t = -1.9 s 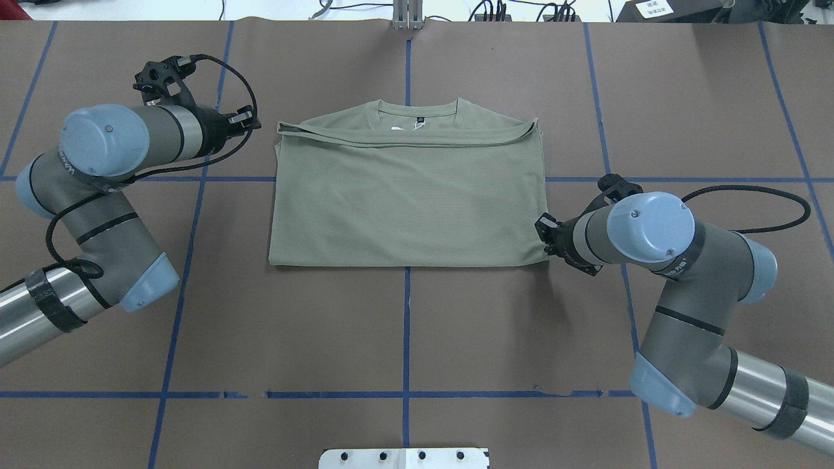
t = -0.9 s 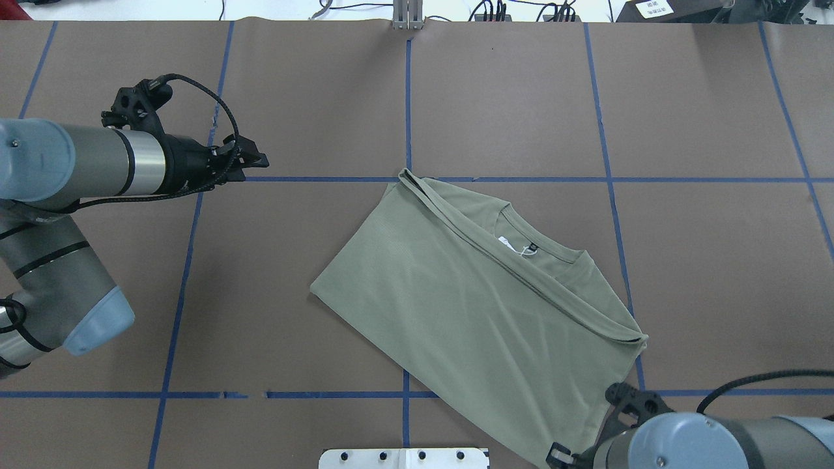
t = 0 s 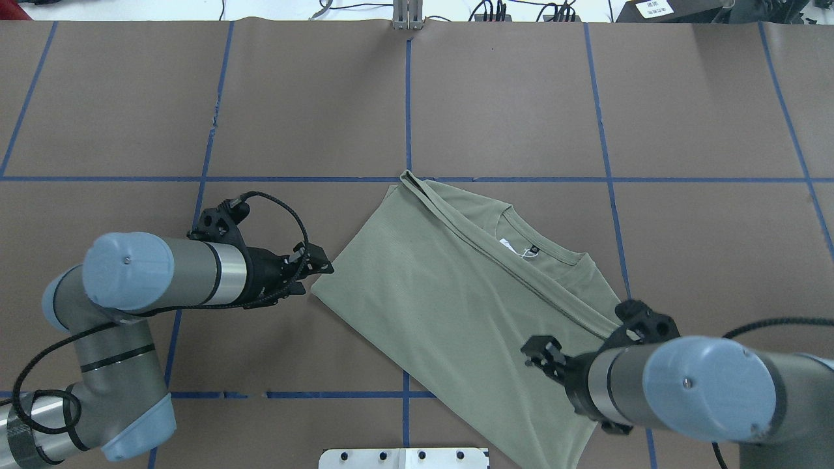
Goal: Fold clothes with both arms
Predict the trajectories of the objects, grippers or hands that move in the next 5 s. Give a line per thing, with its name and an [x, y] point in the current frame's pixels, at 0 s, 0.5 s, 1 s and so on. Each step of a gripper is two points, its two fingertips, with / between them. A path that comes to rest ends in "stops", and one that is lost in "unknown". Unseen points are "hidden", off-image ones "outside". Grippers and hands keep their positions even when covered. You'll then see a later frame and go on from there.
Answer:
olive green shirt: [483, 317] [483, 317] [483, 317] [477, 313] [451, 288] [427, 260] [411, 238] [400, 224] stops
robot's left gripper: [303, 282]/[329, 263] [315, 303]/[341, 286] [316, 293]/[336, 281] [317, 274]/[318, 274] [300, 202]/[301, 202] [325, 93]/[326, 93] [322, 86]/[328, 83] [294, 121]/[315, 110] [280, 133]/[300, 121] [273, 140]/[293, 128] [273, 141]/[293, 129]
robot's right gripper: [532, 371]/[579, 415] [527, 269]/[571, 307] [530, 259]/[574, 295] [526, 258]/[569, 294] [525, 258]/[568, 294] [520, 257]/[562, 292] [502, 258]/[544, 292] [477, 308]/[527, 324] [457, 343]/[508, 338] [452, 347]/[501, 336] [469, 336]/[517, 323]

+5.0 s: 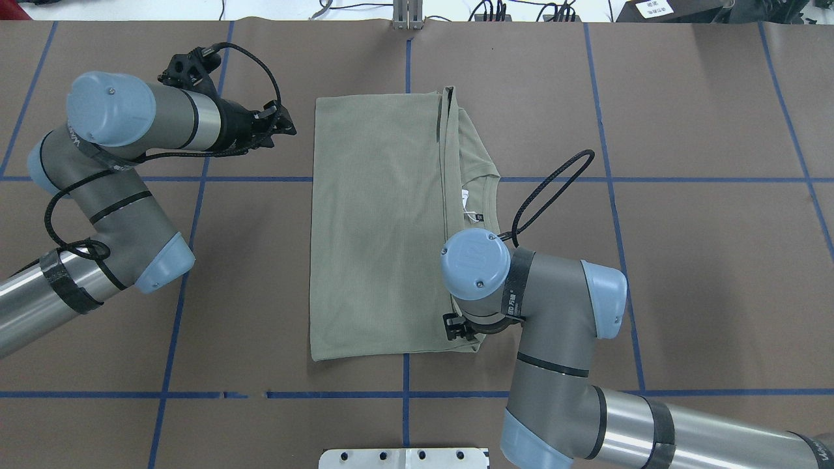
robot's left gripper: [273, 141]/[294, 129] [275, 138]/[296, 126] [276, 135]/[297, 123] [267, 140]/[288, 128] [258, 145]/[280, 132] stops
robot's right gripper: [471, 335]/[520, 322] [526, 338]/[575, 323] [520, 326]/[570, 312] [477, 266]/[526, 256] [471, 223]/[517, 214] [509, 200]/[553, 188] [502, 186]/[549, 183] [469, 229]/[514, 251] [454, 281]/[492, 316] [454, 300]/[488, 337] [457, 311]/[491, 348]

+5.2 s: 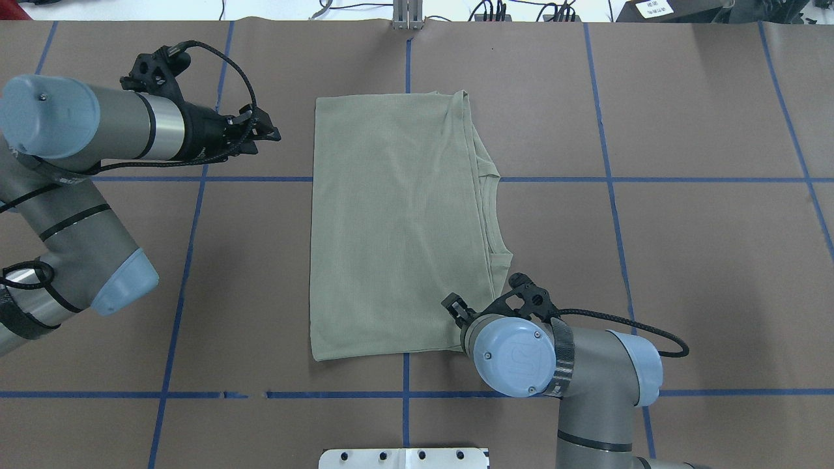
olive green shirt: [403, 225] [403, 225] [403, 224] [403, 224] [403, 223] [403, 223] [403, 223] [403, 223] [403, 223] [403, 224] [406, 251]
robot's left gripper: [257, 147]/[278, 135] [249, 151]/[270, 138] [245, 152]/[266, 140] [243, 154]/[264, 141] [267, 205]/[287, 187] [292, 288]/[312, 270] [306, 339]/[326, 322] [312, 364]/[330, 349] [321, 358]/[322, 357] [326, 357]/[327, 356] [333, 385]/[334, 385]
robot's right gripper: [458, 313]/[492, 350] [460, 322]/[490, 355] [473, 324]/[477, 329] [474, 309]/[475, 311] [474, 308]/[475, 310] [473, 310]/[475, 312] [473, 310]/[475, 312] [473, 310]/[475, 312] [473, 309]/[475, 312] [473, 309]/[475, 311] [484, 348]/[486, 350]

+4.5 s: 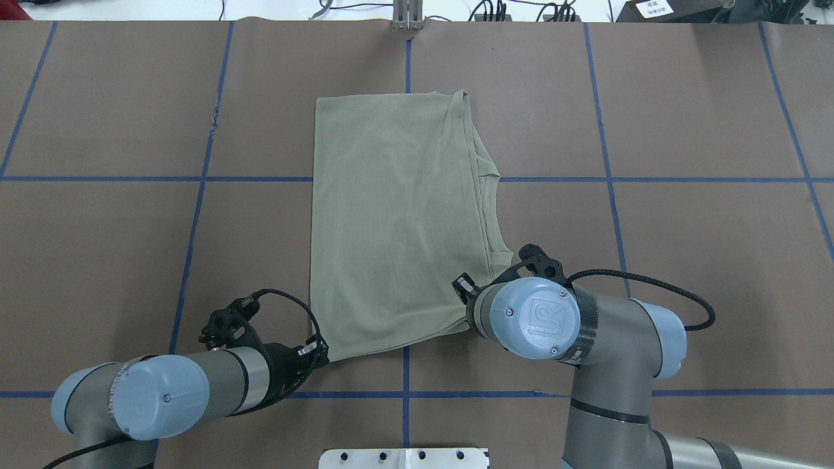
olive green shirt: [403, 223] [406, 250] [415, 295] [408, 255] [412, 250] [409, 245] [405, 232] stops
robot's left gripper: [326, 357]/[327, 356] [333, 382]/[333, 381] [335, 404]/[336, 403] [332, 293]/[333, 293] [318, 232]/[318, 232] [316, 202]/[316, 202] [290, 158]/[301, 152] [269, 138]/[287, 129] [194, 119]/[213, 116] [57, 92]/[77, 97] outside
robot's right gripper: [473, 309]/[475, 311] [483, 345]/[485, 347] [505, 359]/[507, 361] [490, 261]/[492, 264] [469, 210]/[471, 213] [456, 189]/[457, 191] [450, 148]/[466, 162] [494, 106]/[532, 130] [605, 97]/[648, 116] [764, 96]/[812, 101] outside

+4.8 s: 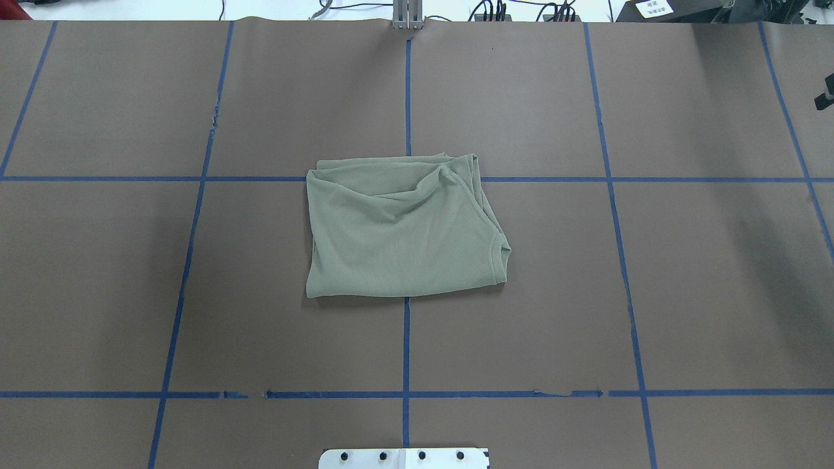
robot's right gripper: [816, 106]/outside outside outside outside outside outside outside outside outside stops

